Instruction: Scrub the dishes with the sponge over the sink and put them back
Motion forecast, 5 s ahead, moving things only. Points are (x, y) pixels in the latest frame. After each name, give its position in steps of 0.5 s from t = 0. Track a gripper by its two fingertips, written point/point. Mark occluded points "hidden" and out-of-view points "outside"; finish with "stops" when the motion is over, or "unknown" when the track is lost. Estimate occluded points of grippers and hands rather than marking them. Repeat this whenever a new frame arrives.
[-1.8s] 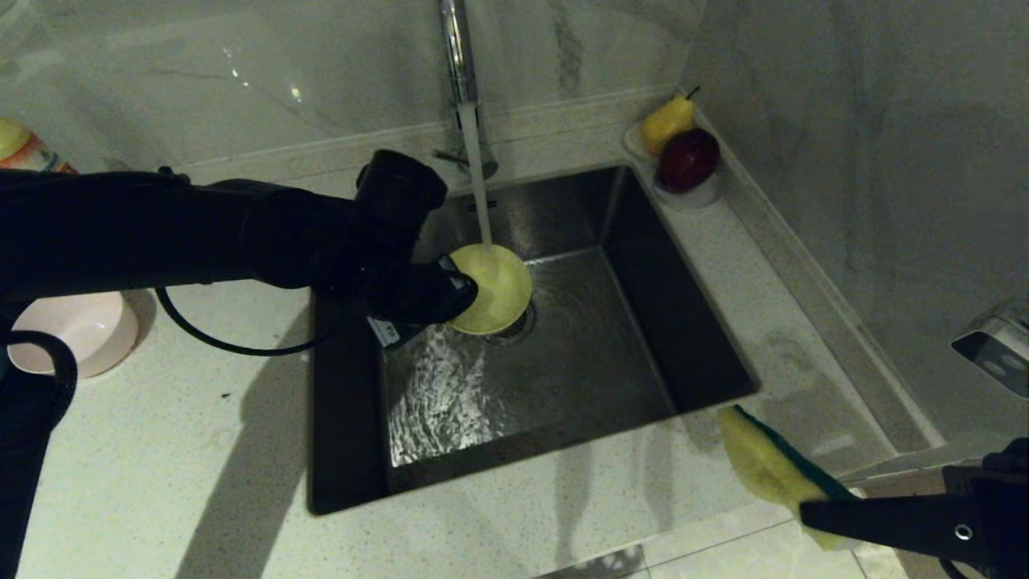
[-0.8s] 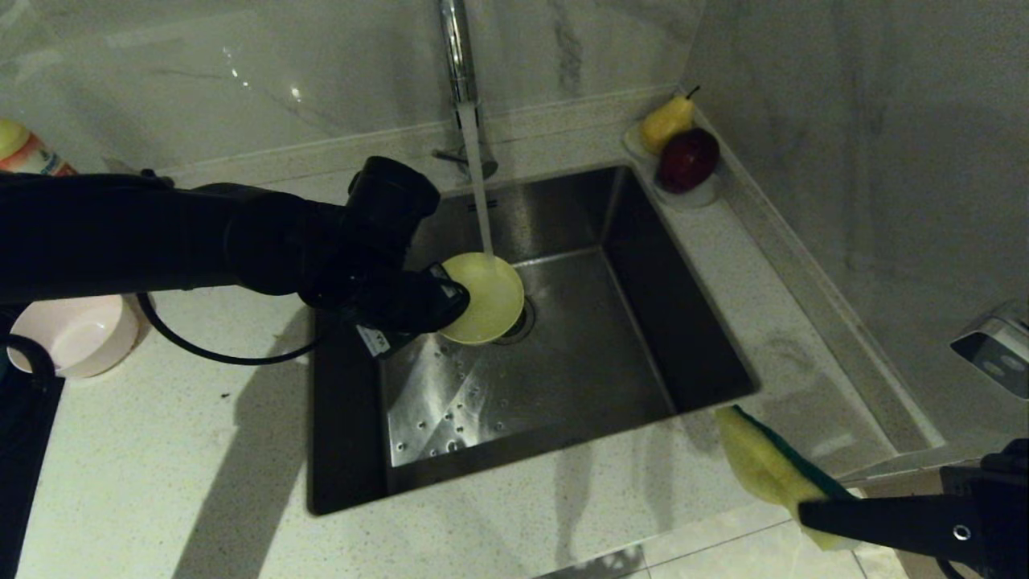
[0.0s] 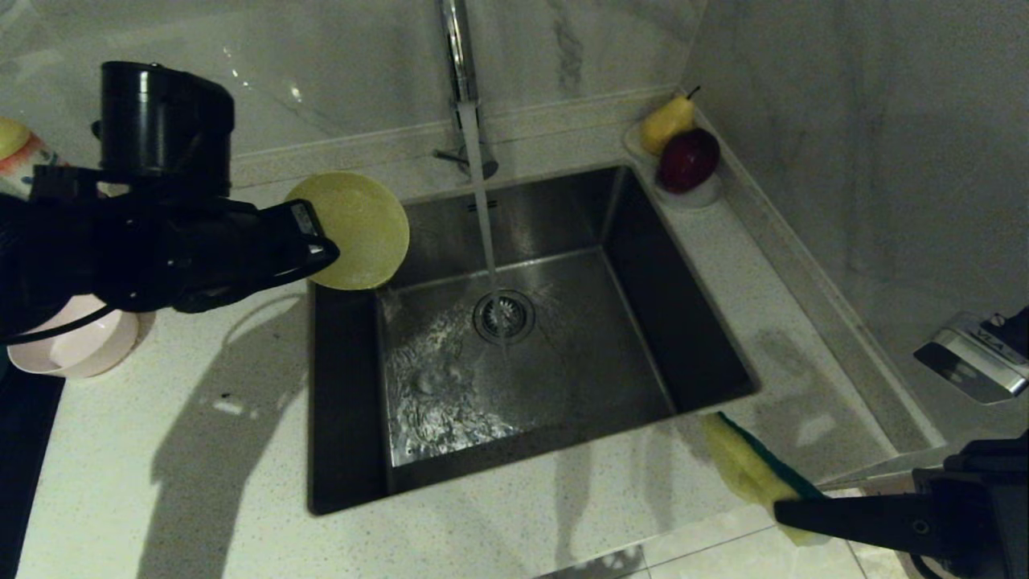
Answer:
yellow bowl: (346, 230) (297, 165) (266, 119) (288, 172) (339, 324) (375, 379) (405, 418) (387, 433) (383, 448) (380, 463) (378, 469)
yellow and green sponge: (767, 478) (764, 481) (764, 475) (779, 463) (794, 510) (638, 501) (461, 489) (406, 498) (390, 489) (377, 480) (382, 470)
robot's left gripper: (294, 245)/(295, 244) (242, 168)/(243, 168) (203, 110)/(205, 110) (234, 168)/(235, 168) (296, 325)/(297, 324) (337, 404)/(338, 404) (360, 420)/(361, 420) (344, 433)/(345, 432) (333, 457)/(334, 457) stops
robot's right gripper: (778, 517)/(778, 516) (776, 521)/(776, 521) (773, 518)/(773, 518) (800, 503)/(799, 503) outside outside (459, 546)/(461, 544) (393, 552)/(395, 551) (385, 521)/(387, 521) (371, 514)/(373, 513) (360, 511)/(362, 510)

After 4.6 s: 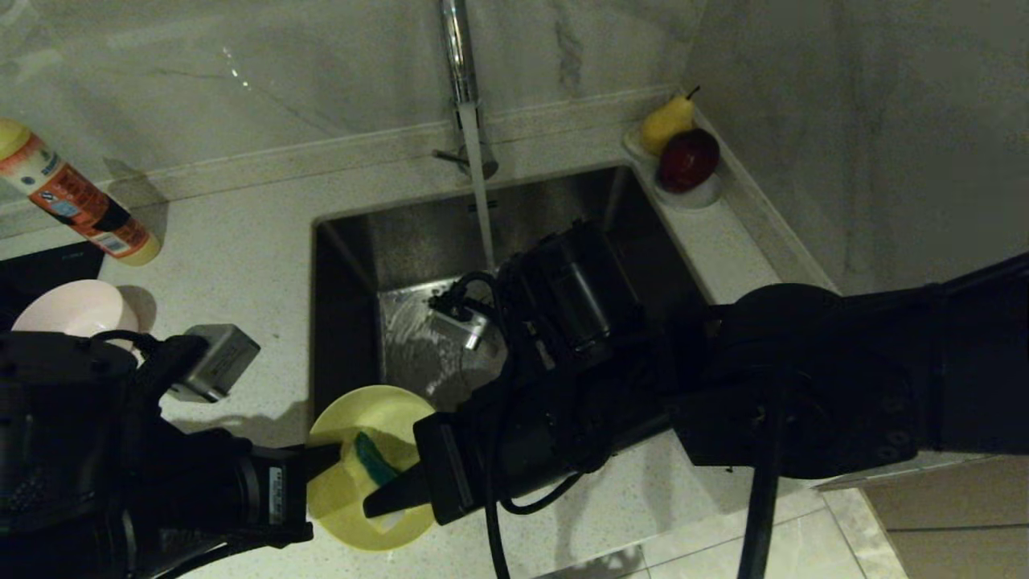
yellow and green sponge: (375, 478) (384, 468) (394, 458) (399, 455) (384, 480) (371, 488) (372, 463) (395, 442) (403, 465) (379, 510) (359, 521)
robot's right gripper: (366, 516)/(368, 515) (361, 504)/(363, 504) (385, 468)/(387, 468) (409, 483)/(411, 483) (389, 542)/(391, 542) (359, 533)/(361, 532) (360, 485)/(362, 485) (391, 461)/(393, 461) (394, 501)/(396, 501) (380, 559)/(382, 558) (353, 565)/(355, 564)

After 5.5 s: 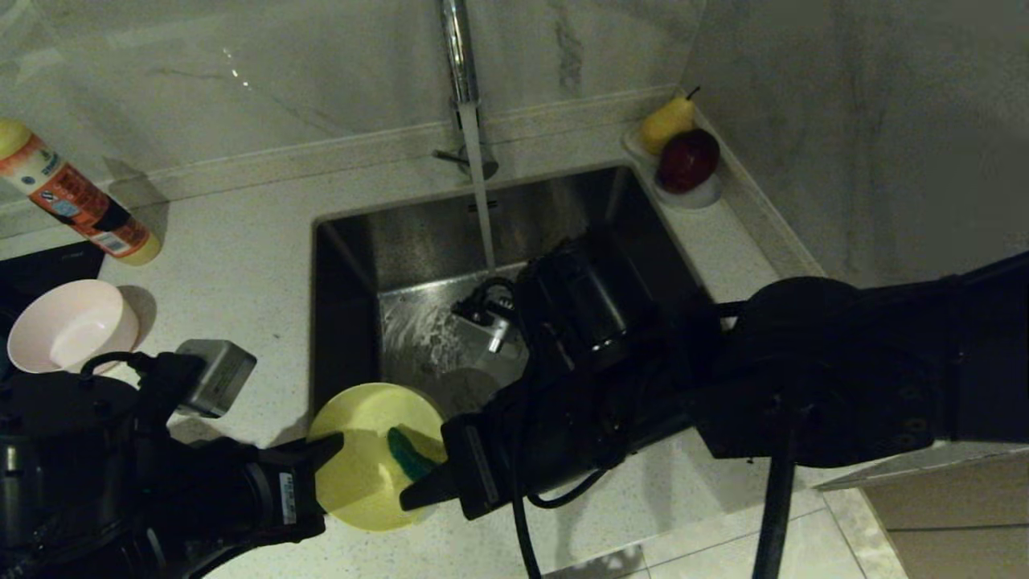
yellow bowl: (378, 457) (375, 457) (397, 418) (457, 350) (470, 321) (480, 296) (482, 297) (483, 298) (462, 282) (395, 248) (335, 193)
yellow and green sponge: (412, 473) (427, 432) (497, 331) (679, 326) (731, 345) (768, 362) (774, 367) (777, 368) (774, 386) (787, 388) (793, 385)
robot's left gripper: (334, 440)/(335, 440) (328, 443)/(329, 443) (350, 415)/(351, 415) (414, 364)/(415, 364) (448, 348)/(449, 347) (442, 318)/(443, 318) (445, 322)/(446, 321) (445, 327)/(445, 326) (435, 312)/(435, 312) (341, 261)/(343, 261) (270, 212)/(271, 212)
robot's right gripper: (401, 511)/(404, 511) (429, 460)/(431, 459) (488, 367)/(490, 367) (692, 363)/(692, 363) (773, 369)/(773, 369) (786, 407)/(785, 407) (793, 405)/(792, 405) (796, 409)/(795, 408) (796, 426)/(795, 425) (808, 424)/(807, 424) (809, 416)/(808, 416)

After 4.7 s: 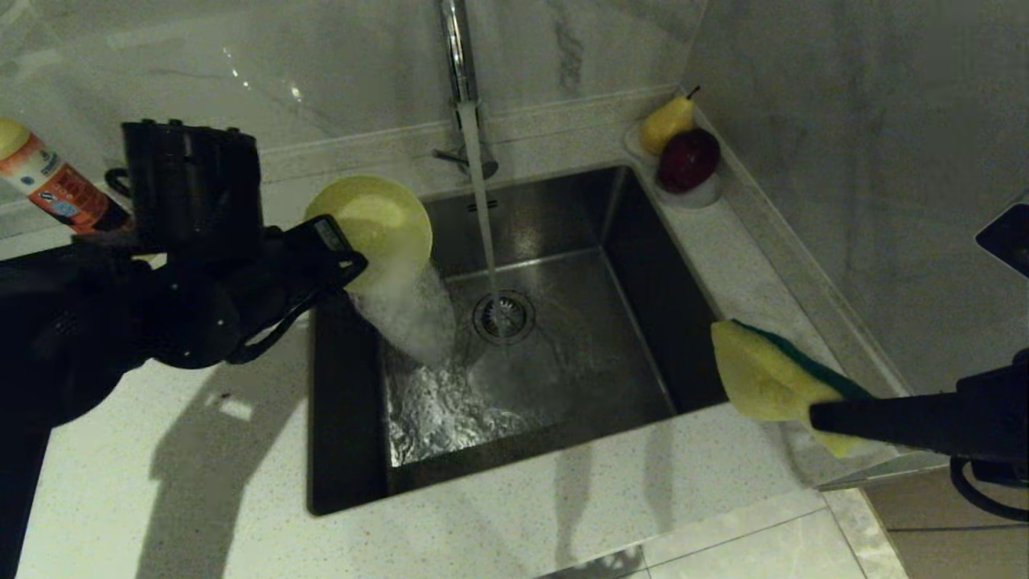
yellow bowl: (368, 235) (318, 172) (268, 109) (223, 94) (189, 173) (155, 252) (141, 316) (150, 342) (155, 351) stops
yellow and green sponge: (794, 386) (792, 385) (791, 384) (790, 386) (790, 395) (791, 405) (789, 411) (790, 416) (798, 420) (801, 426) (809, 428)
robot's left gripper: (320, 253)/(321, 252) (241, 176)/(242, 176) (187, 91)/(189, 90) (196, 109)/(197, 109) (254, 165)/(255, 165) (105, 310)/(106, 309) (90, 357)/(92, 356) (110, 387)/(111, 386) (94, 405)/(127, 376) (33, 340)/(107, 285) (44, 185)/(157, 184)
robot's right gripper: (813, 424)/(812, 424) (806, 415)/(805, 415) (805, 415)/(804, 415) (812, 425)/(811, 425) (822, 445)/(821, 445) (813, 441)/(812, 441) (801, 440)/(801, 440) (806, 443)/(806, 444) (812, 451)/(812, 451) (816, 459)/(815, 459) (824, 467)/(824, 467)

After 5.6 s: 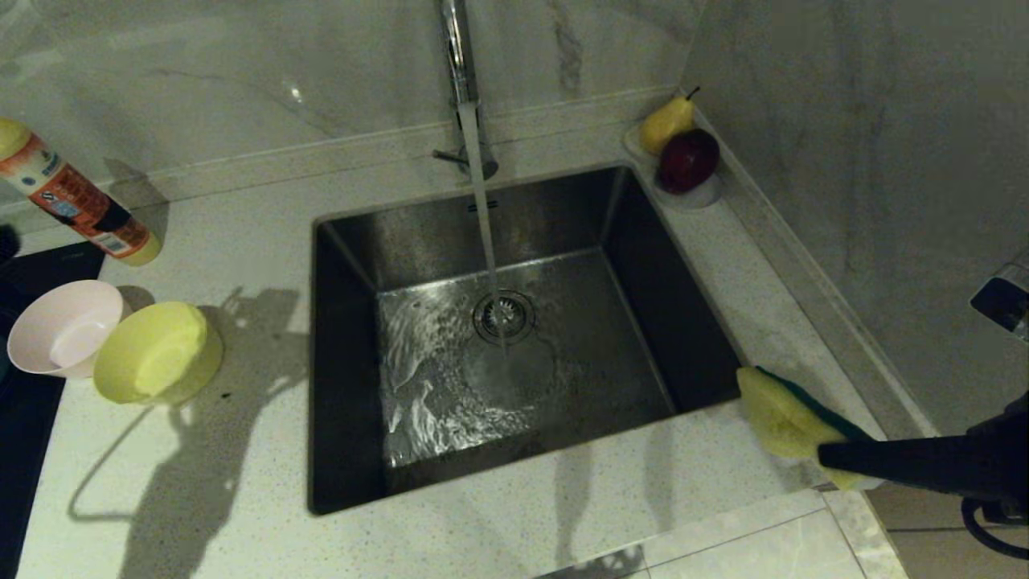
yellow and green sponge: (810, 426) (809, 425) (812, 422) (834, 423) (862, 426) (886, 445) (903, 470) (895, 459) (859, 446) (814, 417) (781, 387)
robot's right gripper: (822, 461)/(822, 461) (822, 461)/(822, 462) (824, 454)/(824, 455) (844, 459)/(844, 460) (868, 464)/(868, 464) (908, 512)/(908, 510) (917, 515)/(918, 513) (909, 516)/(910, 514) (874, 501)/(875, 500) (823, 456)/(824, 455) (783, 416)/(784, 415)

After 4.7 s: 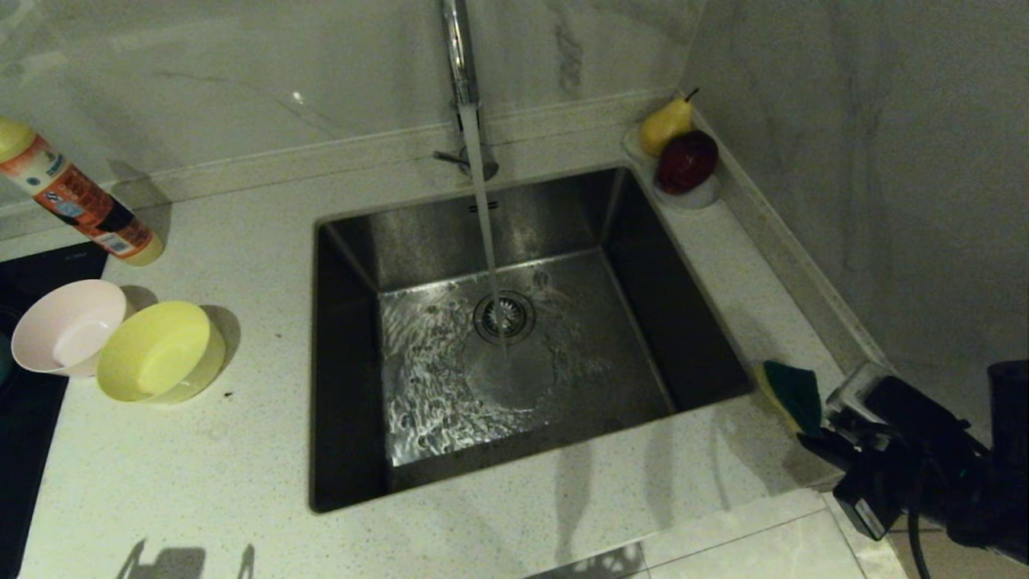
yellow and green sponge: (793, 402) (772, 373) (773, 345) (776, 340) (778, 345) (781, 341) stops
robot's right gripper: (801, 441)/(802, 440) (776, 408)/(777, 407) (778, 377)/(779, 376) (781, 379)/(782, 378) (785, 382)/(786, 381) (770, 398)/(798, 372) (761, 408)/(810, 364) (753, 406)/(813, 358) (750, 396)/(819, 358) (738, 394)/(811, 364) (738, 365)/(815, 337)

